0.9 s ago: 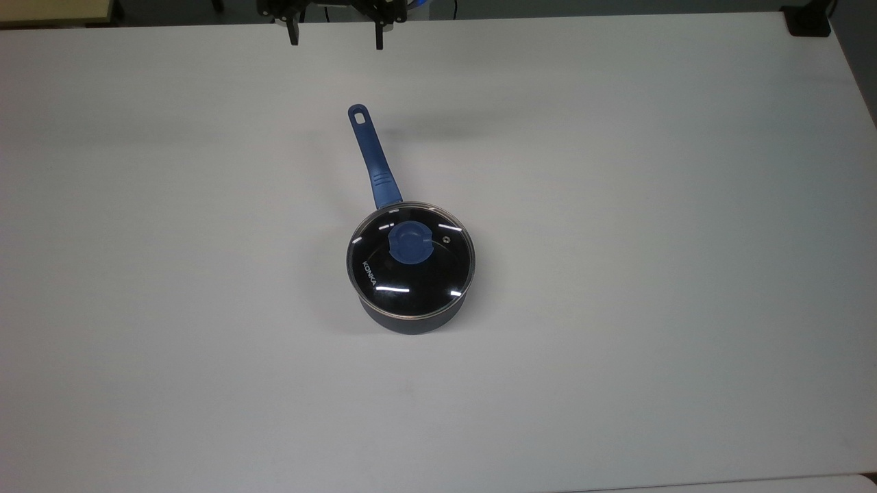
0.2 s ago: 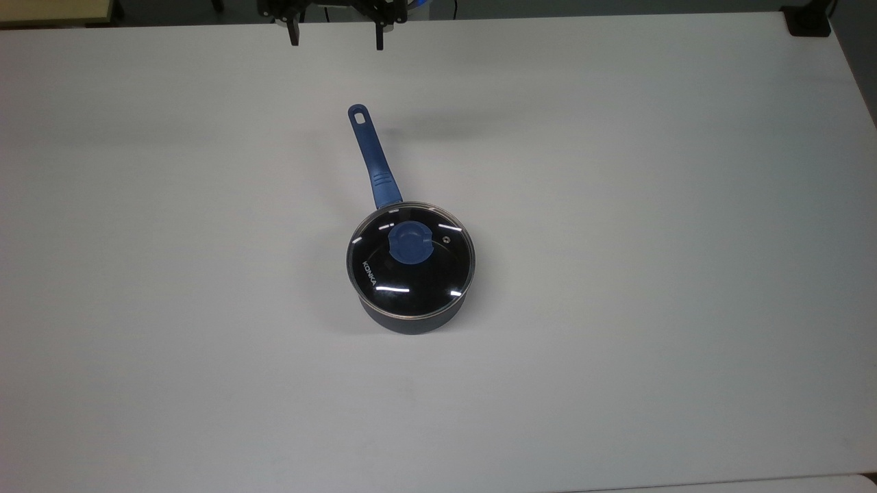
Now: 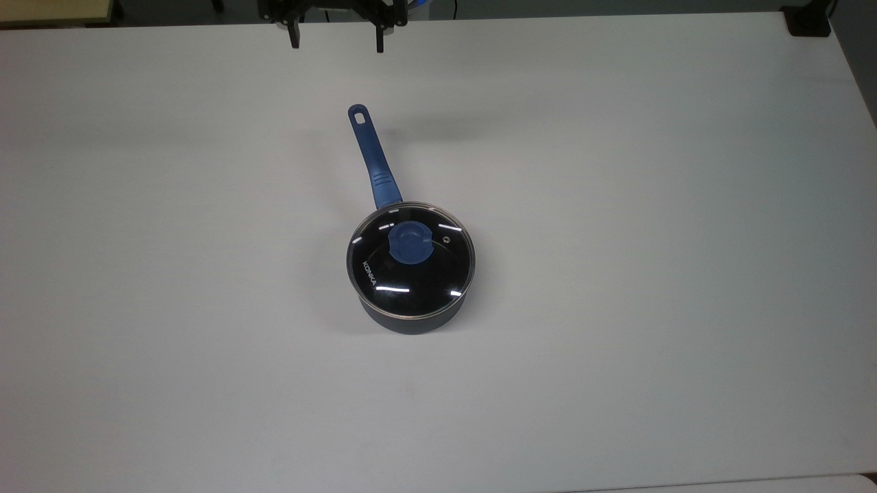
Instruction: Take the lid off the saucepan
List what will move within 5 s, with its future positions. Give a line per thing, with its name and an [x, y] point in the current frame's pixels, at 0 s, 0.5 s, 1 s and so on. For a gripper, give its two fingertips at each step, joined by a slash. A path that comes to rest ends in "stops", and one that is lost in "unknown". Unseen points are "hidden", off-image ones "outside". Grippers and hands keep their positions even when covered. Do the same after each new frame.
glass lid with blue knob: [411, 260] [411, 260] [411, 260] [411, 260] [411, 260] [410, 260] [402, 262] [345, 226] [250, 190] [266, 170] [292, 174]
black two-finger gripper: [296, 48]/[380, 52] [308, 103]/[392, 106] [355, 189]/[434, 186] [377, 237]/[451, 234] [381, 250]/[448, 248] [385, 252]/[437, 251] [376, 253]/[426, 252] [315, 214]/[367, 216] [217, 179]/[268, 183] [236, 163]/[282, 166] [266, 164]/[310, 163]

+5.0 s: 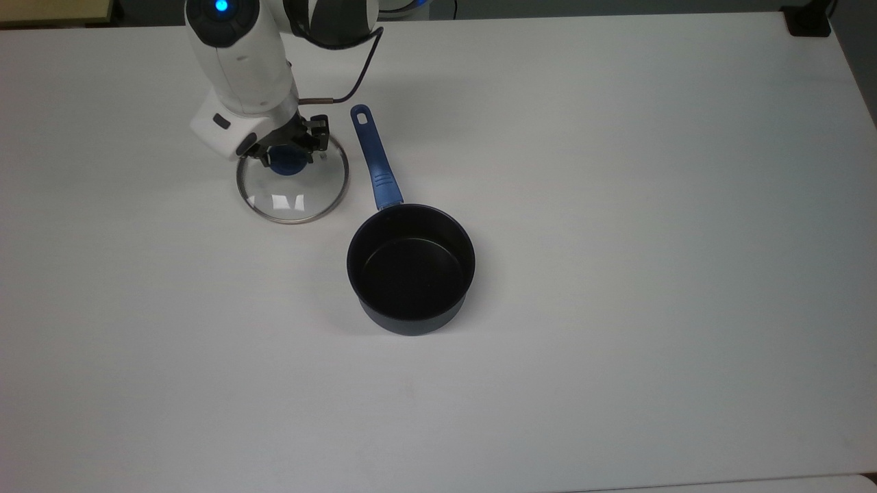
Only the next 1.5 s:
black two-finger gripper: [266, 164]/[310, 163] [252, 152]/[316, 146] [255, 109]/[333, 113] [307, 56]/[390, 65]

